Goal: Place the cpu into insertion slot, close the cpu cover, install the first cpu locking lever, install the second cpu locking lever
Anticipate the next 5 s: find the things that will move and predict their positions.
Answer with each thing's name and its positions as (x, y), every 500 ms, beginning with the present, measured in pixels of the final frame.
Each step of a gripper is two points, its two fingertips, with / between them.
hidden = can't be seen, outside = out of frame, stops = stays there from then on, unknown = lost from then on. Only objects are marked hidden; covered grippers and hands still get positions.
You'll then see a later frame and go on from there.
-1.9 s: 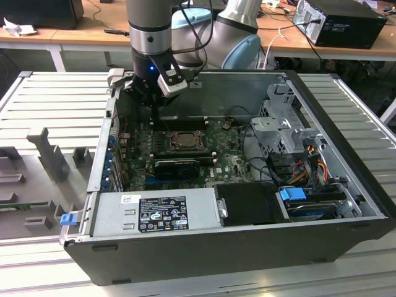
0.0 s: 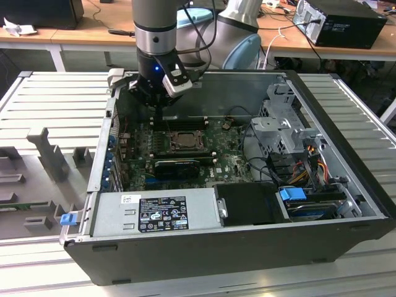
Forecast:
first metal cpu locking lever: (167, 124) (174, 125) (180, 125) stops
gripper: (160, 118)/(160, 118) (163, 118)/(163, 118) (170, 118)/(170, 118) (175, 118)/(174, 118) (175, 118)/(174, 118) (175, 118)/(174, 118) (175, 117)/(175, 117) (175, 117)/(175, 117) (176, 117)/(176, 117) (177, 118)/(177, 118) (180, 118)/(179, 118)

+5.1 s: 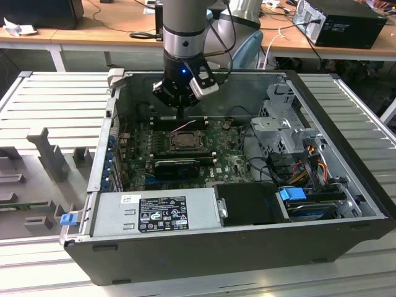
gripper: (180, 118)/(180, 118) (183, 120)/(182, 120) (183, 122)/(183, 122) (185, 123)/(185, 123) (188, 123)/(188, 123) (188, 123)/(188, 123) (189, 124)/(189, 124) (190, 125)/(189, 125) stops

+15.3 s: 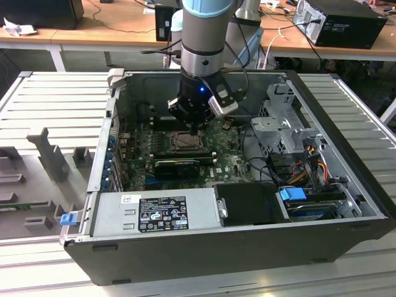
gripper: (193, 133)/(193, 133) (193, 136)/(193, 136) (193, 138)/(193, 138) (193, 138)/(193, 138) (194, 141)/(194, 141) (194, 144)/(194, 144) (193, 143)/(193, 143) (193, 143)/(193, 143) (190, 143)/(190, 143) (183, 144)/(183, 145) (183, 145)/(182, 145)

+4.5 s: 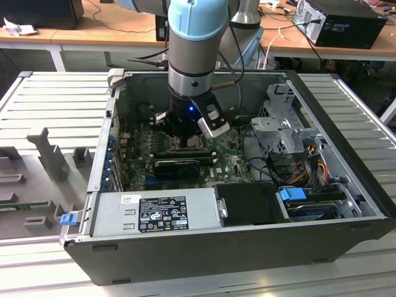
gripper: (183, 144)/(183, 145) (183, 145)/(182, 145) (180, 145)/(180, 145) (179, 148)/(178, 148) (178, 149)/(178, 149) (177, 149)/(177, 149) (175, 150)/(175, 150) (172, 150)/(172, 150) stops

